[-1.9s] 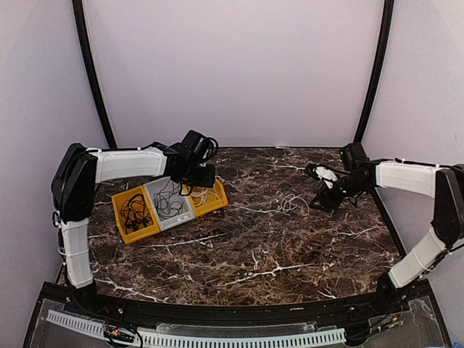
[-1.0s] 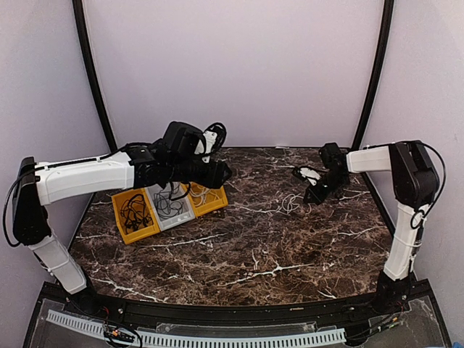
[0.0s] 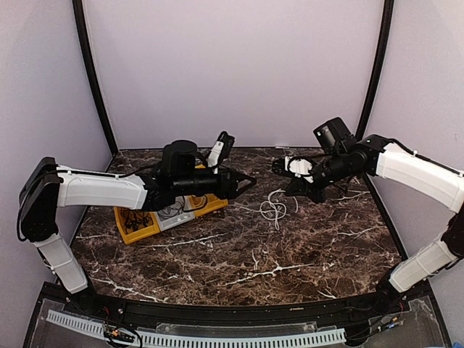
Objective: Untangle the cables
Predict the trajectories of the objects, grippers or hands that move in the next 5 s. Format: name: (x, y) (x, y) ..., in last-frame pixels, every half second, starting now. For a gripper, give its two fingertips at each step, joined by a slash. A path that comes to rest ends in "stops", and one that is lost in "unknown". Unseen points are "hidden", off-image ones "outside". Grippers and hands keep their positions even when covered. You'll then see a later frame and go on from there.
white cable: (276, 207) (278, 204) (278, 204) (277, 203) (273, 213) (270, 213) (275, 197) (284, 177) (319, 152) (295, 171) (288, 182)
robot's left gripper: (245, 177)/(255, 182) (263, 200)/(270, 206) (269, 203)/(273, 206) (272, 201)/(273, 202) (272, 199)/(274, 201) (269, 199)/(275, 203) (273, 222)/(274, 222) (272, 229)/(272, 230) (268, 238)/(269, 238) (260, 222)/(267, 226) (264, 184)/(274, 190)
robot's right gripper: (286, 194)/(286, 194) (285, 191)/(285, 191) (284, 190)/(284, 190) (284, 190)/(284, 190) (283, 188)/(283, 188) (283, 182)/(283, 182) (286, 171)/(286, 170) (309, 128)/(309, 128) (319, 110)/(319, 110) (313, 122)/(313, 122) (297, 136)/(297, 136)

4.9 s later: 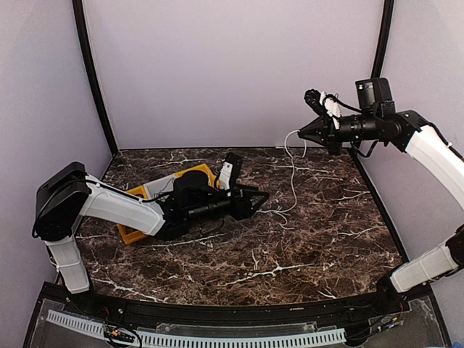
white cable: (291, 181) (279, 184) (282, 185) (284, 185) (283, 185) (284, 186) (268, 188) (240, 181) (223, 177) (211, 185) (205, 188)
robot's left gripper: (258, 191)/(268, 196) (280, 192)/(288, 199) (284, 203)/(285, 204) (282, 201)/(287, 205) (286, 200)/(291, 204) (290, 200)/(290, 200) (284, 198)/(284, 198) (243, 158)/(243, 158) (228, 158)/(228, 158) (213, 171)/(213, 171) (204, 176)/(204, 176)
robot's right gripper: (299, 134)/(299, 134) (296, 139)/(296, 138) (295, 139)/(296, 139) (296, 139)/(296, 139) (296, 139)/(296, 139) (296, 140)/(296, 139) (299, 149)/(300, 143) (309, 208)/(312, 197) (307, 216)/(310, 205) stops

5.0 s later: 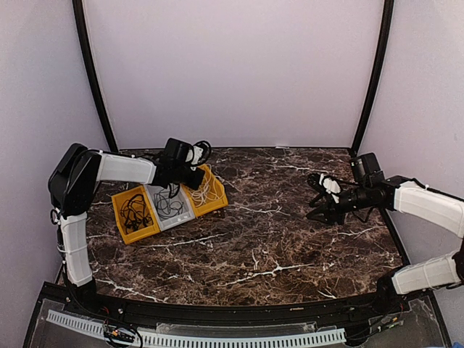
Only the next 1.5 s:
robot's left gripper: (201, 177)/(201, 177) (194, 176)/(198, 178) (183, 167)/(193, 172) (150, 126)/(174, 132)
robot's right gripper: (307, 216)/(310, 205) (307, 217)/(310, 205) (307, 215)/(311, 203) (305, 136)/(325, 121)

